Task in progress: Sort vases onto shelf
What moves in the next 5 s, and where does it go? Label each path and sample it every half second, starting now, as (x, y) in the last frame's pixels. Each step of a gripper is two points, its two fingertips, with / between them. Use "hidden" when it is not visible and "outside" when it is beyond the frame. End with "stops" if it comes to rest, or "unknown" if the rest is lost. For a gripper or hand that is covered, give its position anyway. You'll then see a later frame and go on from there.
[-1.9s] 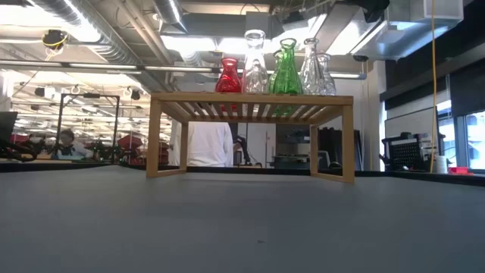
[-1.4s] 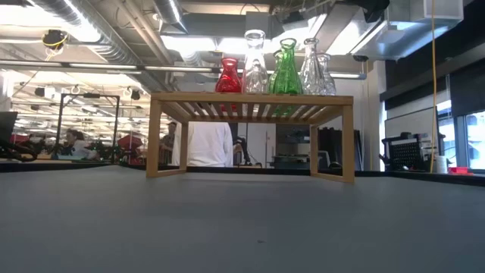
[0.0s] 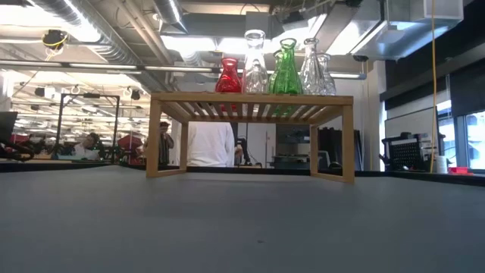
red ribbed glass vase: hidden hidden hidden hidden hidden hidden (203, 1) (201, 8) (213, 29) (225, 53) (225, 62)
robot's left gripper: outside outside outside outside outside outside outside outside (215, 23)/(221, 13) (226, 58)/(233, 50) (227, 66)/(235, 58)

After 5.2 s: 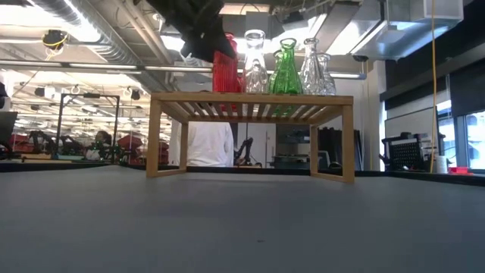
robot's left gripper: (227, 65)/(236, 57) (227, 65)/(237, 56) (228, 58)/(239, 46) (215, 14)/outside outside outside outside (130, 17)/(128, 13) (126, 20)/(123, 17) (115, 1)/outside (109, 18)/(105, 15)
robot's right gripper: outside outside outside outside outside outside outside outside (324, 6)/(324, 6) (351, 18)/(351, 18) (367, 31)/(367, 31)

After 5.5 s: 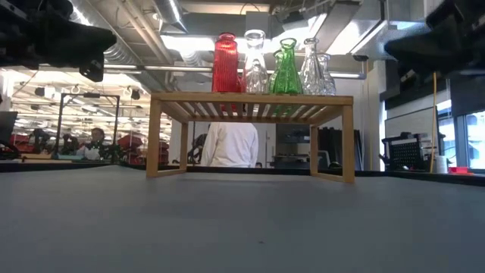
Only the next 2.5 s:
robot's right gripper: (382, 42)/(382, 43) (385, 71)/(385, 71) stops

